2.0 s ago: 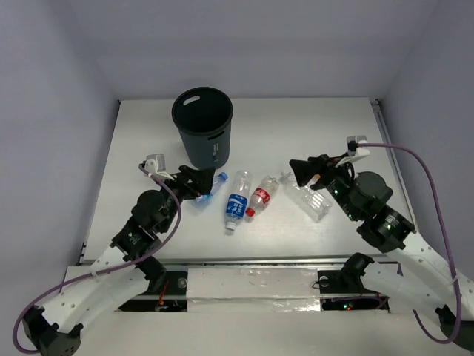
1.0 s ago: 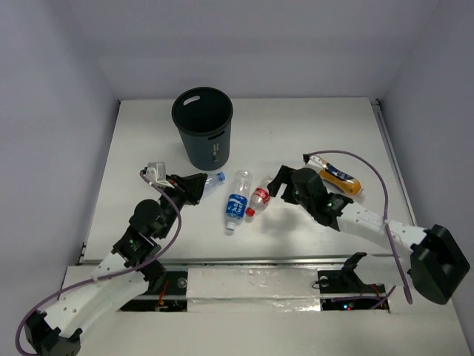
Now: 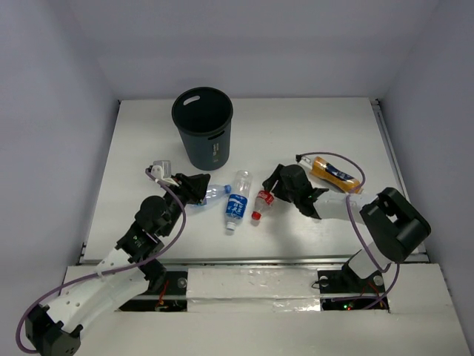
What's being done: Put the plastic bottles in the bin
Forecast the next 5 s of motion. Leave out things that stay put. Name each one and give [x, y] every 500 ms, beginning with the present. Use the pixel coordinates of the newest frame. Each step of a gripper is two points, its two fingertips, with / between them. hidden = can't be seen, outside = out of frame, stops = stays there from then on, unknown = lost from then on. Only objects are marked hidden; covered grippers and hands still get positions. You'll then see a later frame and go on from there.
red-label cola bottle: [264, 197] [271, 162] [228, 94] [209, 101] hidden hidden hidden hidden hidden hidden hidden
blue-label bottle with white cap: [238, 200] [238, 200] [238, 200] [238, 200] [238, 200] [238, 200] [238, 200] [240, 200] [236, 170] [208, 107] [199, 95]
left gripper: [208, 174]/[210, 177] [210, 174]/[212, 177] [203, 173]/[206, 175] [208, 175]/[212, 177] [220, 174]/[235, 185] [220, 163]/[255, 170] [227, 159]/[265, 167] [235, 162]/[263, 171] [224, 132]/[252, 137] [188, 75]/[211, 70] [169, 61]/[195, 52]
right gripper: [264, 186]/[278, 168] [271, 150]/[284, 141] [225, 78]/[240, 69] [199, 84]/[215, 78] [221, 91]/[233, 79] [258, 135]/[279, 125] [274, 144]/[302, 138] [276, 145]/[304, 141] [281, 144]/[309, 141] [287, 144]/[314, 143] [285, 145]/[313, 144]

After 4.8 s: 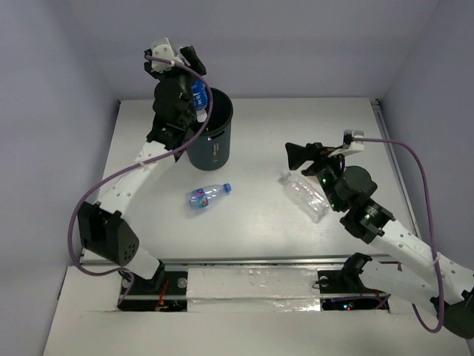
blue-label bottle with white cap: [196, 88] [204, 109] [209, 122] stops
orange drink bottle: [336, 179] hidden hidden [336, 179] [336, 179] [337, 179] [336, 177] [338, 175] [340, 174] [337, 181] [326, 172]
left gripper: [172, 55]/[192, 47] [164, 72]/[200, 61] [169, 82]/[197, 74] [213, 131]/[218, 130] [249, 188]/[251, 191] [239, 191]/[241, 194] [237, 192]/[239, 196] [240, 193]/[242, 197] [241, 194]/[244, 197] [241, 194]/[244, 197] [237, 192]/[239, 195]
right gripper: [286, 145]/[314, 144] [283, 146]/[311, 144] [283, 149]/[303, 146] [296, 154]/[304, 146] [311, 160]/[323, 151] [313, 166]/[338, 163] [309, 166]/[337, 161] [310, 160]/[338, 156] [315, 158]/[342, 154] [312, 164]/[343, 159] [308, 155]/[332, 152]

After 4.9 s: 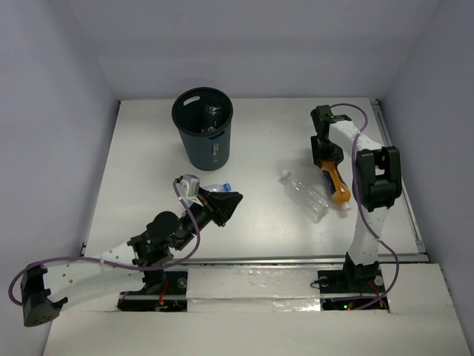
orange drink bottle: [335, 182] [286, 134] [236, 87] [204, 82] [194, 110] [193, 119] stops
clear unlabelled bottle: [306, 196] [306, 196] [306, 196] [306, 196] [306, 196] [306, 196] [307, 196] [303, 197] [286, 151] [236, 98] [204, 96]
left gripper: [241, 193]/[243, 197] [220, 187]/[223, 190] [200, 180]/[204, 182] [183, 180]/[187, 182] [187, 181]/[190, 183] [195, 182]/[198, 185] [202, 184]/[206, 186] [204, 185]/[207, 187] [206, 185]/[210, 187] [205, 183]/[209, 185] [202, 179]/[206, 181]
right gripper: [316, 164]/[341, 161] [273, 118]/[294, 115] [230, 73]/[247, 68] [199, 67]/[218, 62] [191, 88]/[211, 75] [235, 124]/[254, 115] [280, 179]/[302, 174] [284, 190]/[309, 183] [276, 142]/[295, 130] [227, 87]/[245, 75] [196, 87]/[213, 78]

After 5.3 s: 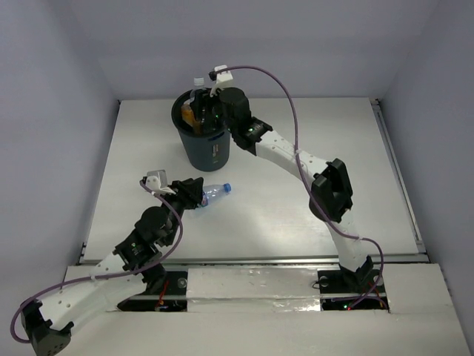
clear unlabelled bottle: [200, 108] [206, 114] [210, 116] [210, 116] [210, 116] [210, 116] [210, 116] [211, 116] [213, 116] stops
left gripper: [200, 177]/[204, 179] [194, 173]/[213, 177] [205, 165]/[230, 176] [210, 163]/[248, 175] [216, 161]/[249, 178] [218, 158]/[249, 179] [211, 159]/[244, 181] [205, 162]/[240, 183] [209, 161]/[241, 180] [204, 166]/[239, 176] [151, 188]/[188, 165]
right gripper: [192, 104]/[207, 96] [207, 96]/[229, 93] [257, 120]/[281, 115] [272, 156]/[298, 150] [274, 155]/[302, 150] [276, 155]/[304, 150] [276, 157]/[304, 152] [276, 159]/[304, 154] stops

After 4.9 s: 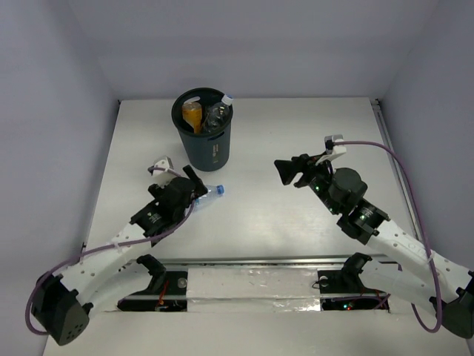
small blue-capped bottle: [203, 198] [201, 194] [200, 192] [203, 191] [214, 196] [214, 193] [213, 191] [220, 184] [221, 145] [193, 97] [188, 103]
left gripper: [153, 189]/[188, 166] [144, 182]/[185, 161] [153, 182]/[191, 165] [170, 185]/[208, 173] [178, 181]/[219, 172] [183, 181]/[225, 175] [189, 177]/[223, 177] [203, 166]/[228, 174] [204, 131]/[229, 138] [172, 86]/[193, 81] [169, 97]/[200, 93]
right gripper: [275, 162]/[302, 155] [271, 164]/[299, 156] [270, 165]/[298, 156] [268, 166]/[295, 156] [267, 167]/[294, 156] stops

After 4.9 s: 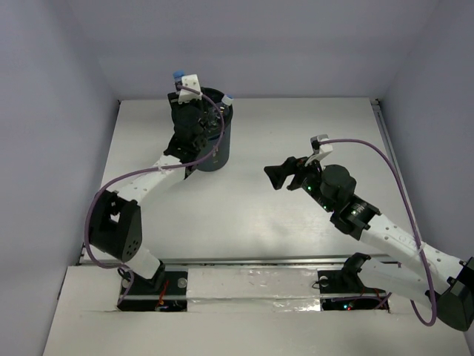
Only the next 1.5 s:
small blue-capped bottle: [188, 102] [186, 110] stops
left gripper: [170, 96]/[199, 93] [162, 102]/[208, 96] [174, 73]/[200, 70] [185, 111]/[192, 108]
right gripper: [264, 168]/[291, 157] [264, 168]/[291, 157] [272, 166]/[286, 161] [287, 163]/[292, 159]

